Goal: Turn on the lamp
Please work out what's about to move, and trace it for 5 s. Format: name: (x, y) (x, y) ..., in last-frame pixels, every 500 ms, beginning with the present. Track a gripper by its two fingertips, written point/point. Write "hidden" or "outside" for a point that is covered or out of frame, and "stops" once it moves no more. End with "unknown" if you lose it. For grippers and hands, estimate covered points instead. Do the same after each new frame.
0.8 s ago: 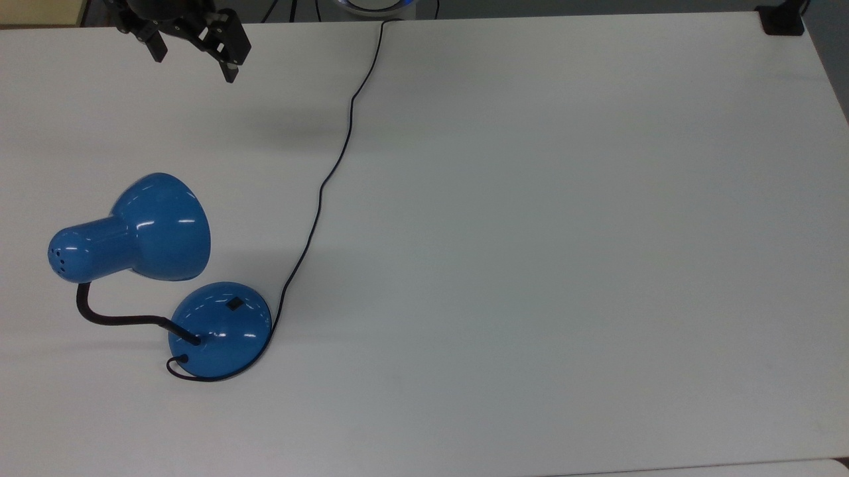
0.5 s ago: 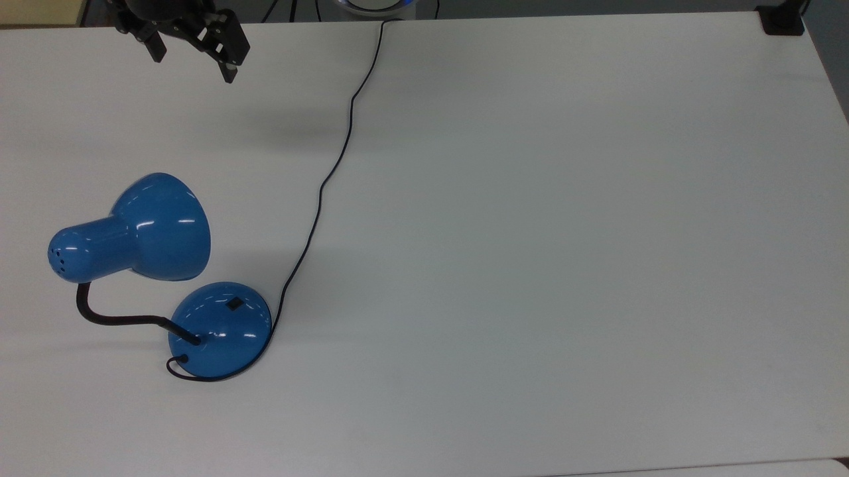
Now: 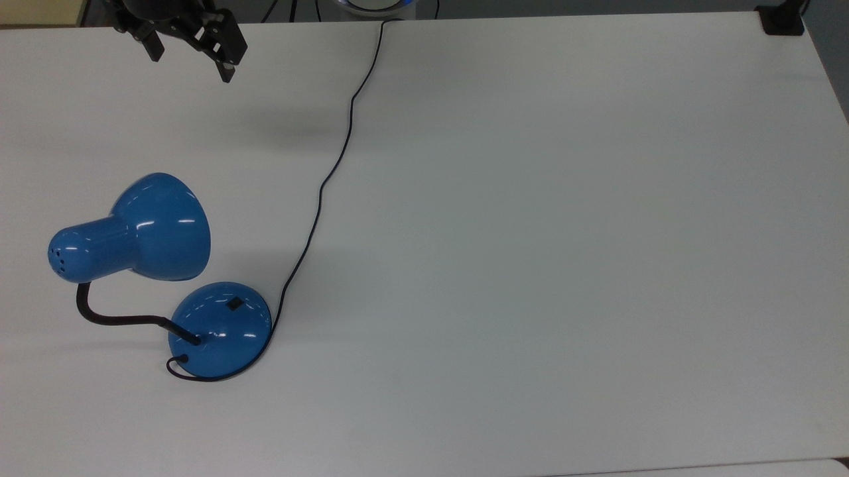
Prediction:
gripper: (162, 58)/(226, 77) (161, 57)/(225, 77) (182, 72)/(219, 83) (192, 134)/(195, 135) (217, 221)/(218, 221) (255, 245)/(256, 245) (255, 267)/(255, 267) (236, 287)/(237, 287) (229, 302)/(229, 303) (229, 304)/(230, 304) (224, 309)/(225, 309)

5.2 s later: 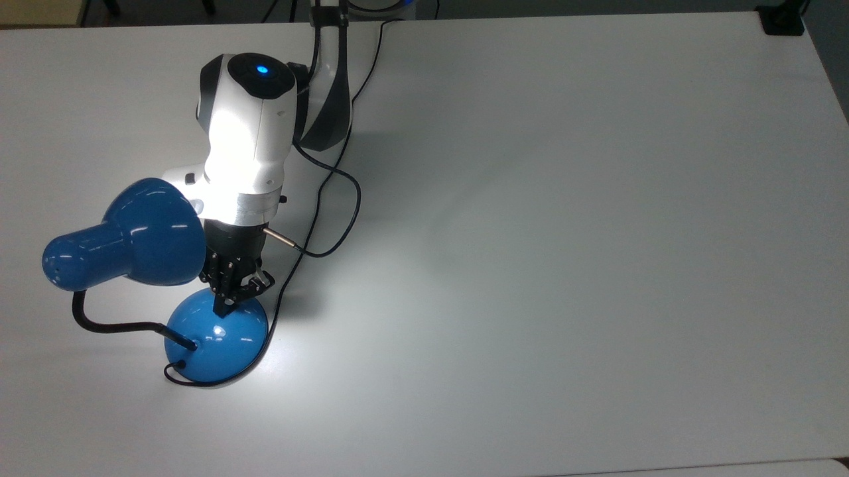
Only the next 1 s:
gripper: (223, 311)/(223, 311) (250, 289)/(251, 289) (273, 216)/(276, 218)

